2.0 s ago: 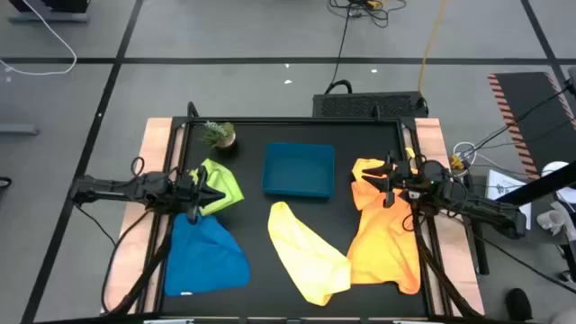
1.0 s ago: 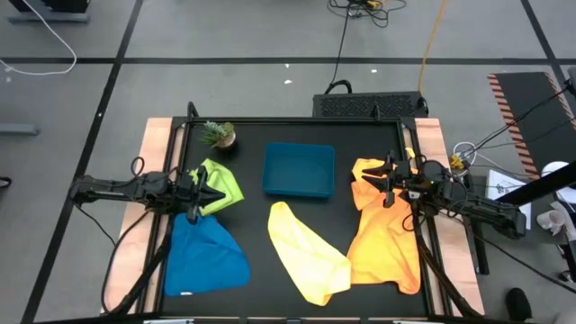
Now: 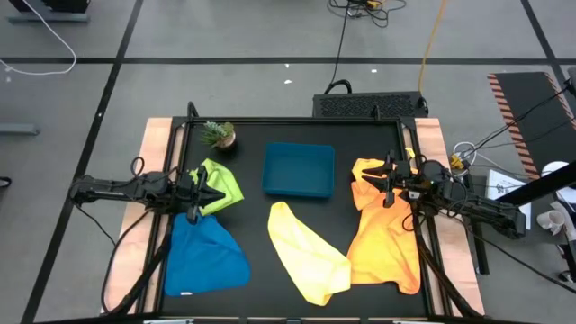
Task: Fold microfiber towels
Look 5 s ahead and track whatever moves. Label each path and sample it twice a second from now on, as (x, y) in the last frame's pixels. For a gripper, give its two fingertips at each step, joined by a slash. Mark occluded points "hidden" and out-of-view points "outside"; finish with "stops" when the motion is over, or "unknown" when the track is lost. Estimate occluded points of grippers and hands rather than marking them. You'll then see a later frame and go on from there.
left gripper: (225, 196)/(225, 194) (225, 196)/(225, 194) (225, 196)/(225, 194) (225, 196)/(225, 194) (225, 196)/(225, 194) (225, 196)/(225, 194) (225, 192)/(225, 190) (220, 183)/(220, 181) (232, 188)/(232, 186) (258, 201)/(258, 199) (270, 206)/(270, 201)

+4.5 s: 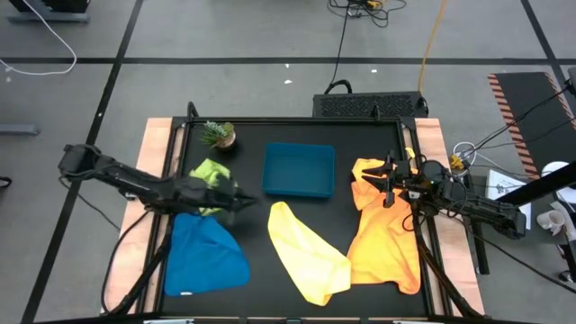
yellow microfiber towel: (307, 256) (307, 256) (307, 256) (307, 256) (307, 256) (307, 256) (307, 256) (308, 257) (312, 261) (310, 259) (300, 239)
left gripper: (258, 201)/(258, 199) (270, 206)/(270, 201) (281, 211)/(282, 203) (284, 215)/(286, 206) (282, 218)/(283, 208) (279, 221)/(281, 210) (276, 219)/(278, 210) (280, 217)/(281, 215) (293, 221)/(294, 220) (291, 225)/(291, 223) (285, 207)/(285, 206)
right gripper: (362, 176)/(362, 171) (362, 176)/(362, 171) (362, 176)/(362, 171) (362, 176)/(362, 171) (362, 176)/(362, 171) (362, 176)/(362, 171) (362, 176)/(362, 171) (362, 176)/(362, 171) (362, 176)/(362, 171) (364, 176)/(364, 170) (374, 174)/(374, 167)

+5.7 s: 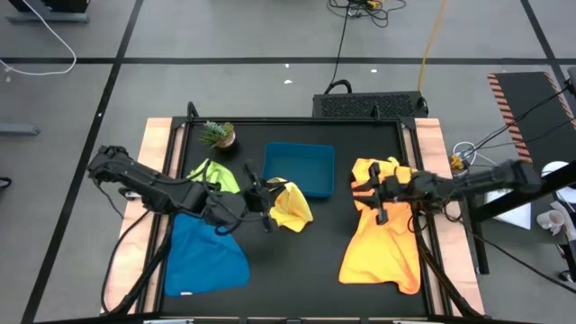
yellow microfiber towel: (290, 205) (289, 206) (288, 206) (288, 206) (288, 206) (288, 210) (287, 214) (287, 217) (288, 221) (289, 224) (293, 233)
left gripper: (286, 187)/(286, 184) (286, 185)/(286, 183) (286, 184)/(285, 181) (286, 184)/(285, 181) (286, 186)/(285, 184) (285, 191)/(284, 188) (284, 195)/(283, 193) (283, 199)/(282, 197) (281, 202)/(280, 200) (280, 205)/(279, 203) (274, 217)/(274, 215)
right gripper: (352, 198)/(351, 189) (324, 207)/(324, 198) (297, 215)/(297, 207) (289, 217)/(291, 209) (287, 216)/(290, 209) (288, 219)/(291, 213) (290, 222)/(293, 218) (292, 225)/(295, 222) (296, 229)/(298, 226) (300, 232)/(301, 229) (317, 242)/(317, 239)

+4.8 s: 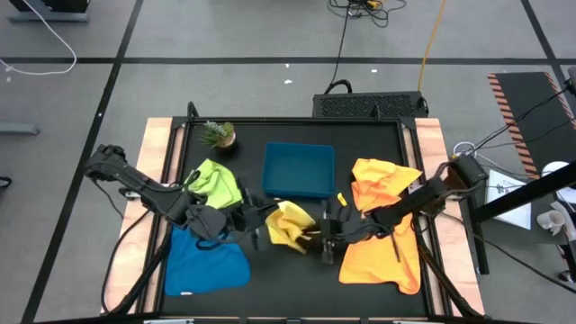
yellow microfiber towel: (290, 226) (298, 245) (297, 271) (295, 270) (295, 251) (296, 235) (296, 231) (296, 238) (295, 245) (296, 252) (296, 253)
left gripper: (279, 207)/(278, 204) (267, 233)/(267, 230) (245, 264)/(245, 261) (254, 238)/(254, 235) (264, 212)/(264, 209) (266, 194)/(266, 192) (266, 200)/(266, 198) (266, 224)/(266, 222) (265, 248)/(266, 246) (264, 270)/(265, 264) (258, 275)/(261, 267)
right gripper: (302, 234)/(302, 231) (338, 254)/(338, 251) (362, 268)/(361, 265) (347, 245)/(347, 242) (339, 213)/(339, 210) (337, 191)/(337, 189) (337, 197)/(337, 195) (335, 225)/(335, 223) (333, 254)/(333, 251) (335, 276)/(333, 271) (337, 283)/(335, 271)

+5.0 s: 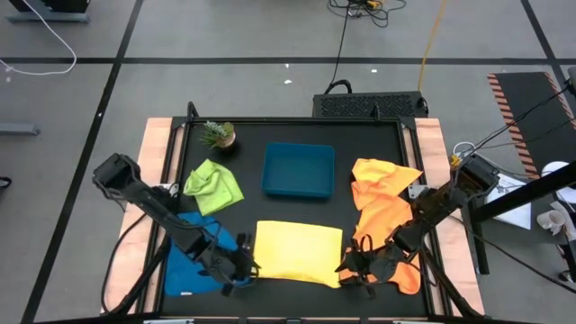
left gripper: (258, 275)/(261, 267) (267, 259)/(268, 252) (282, 240)/(284, 233) (286, 242)/(288, 234) (286, 254)/(288, 247) (274, 269)/(276, 263) (264, 264)/(265, 258) (264, 257)/(265, 251) (268, 246)/(269, 239) stops
right gripper: (337, 283)/(335, 271) (328, 261)/(326, 250) (325, 249)/(323, 238) (322, 250)/(320, 240) (321, 255)/(321, 244) (322, 255)/(323, 244) (318, 247)/(320, 238) (313, 243)/(315, 233) (315, 243)/(316, 232) (325, 238)/(327, 229) (326, 238)/(328, 229)

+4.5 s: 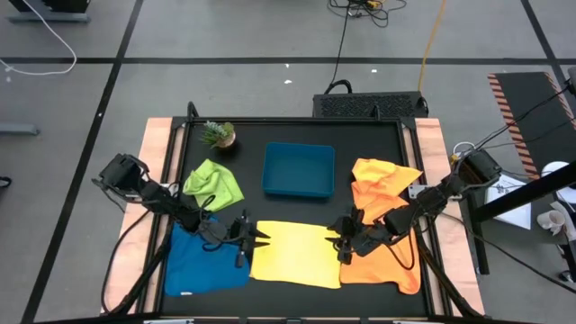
left gripper: (270, 244)/(271, 238) (271, 245)/(272, 238) (272, 246)/(273, 239) (283, 244)/(284, 237) (296, 240)/(297, 234) (308, 240)/(312, 233) (315, 240)/(319, 234) (314, 238)/(317, 234) (311, 235)/(313, 233) (308, 233)/(310, 231) (308, 231)/(310, 229)
right gripper: (325, 238)/(327, 229) (326, 238)/(328, 229) (327, 237)/(328, 229) (324, 236)/(325, 231) (318, 236)/(319, 234) (315, 237)/(316, 235) (316, 238)/(316, 235) (319, 241)/(320, 236) (324, 246)/(325, 237) (330, 251)/(329, 239) (334, 255)/(334, 243)

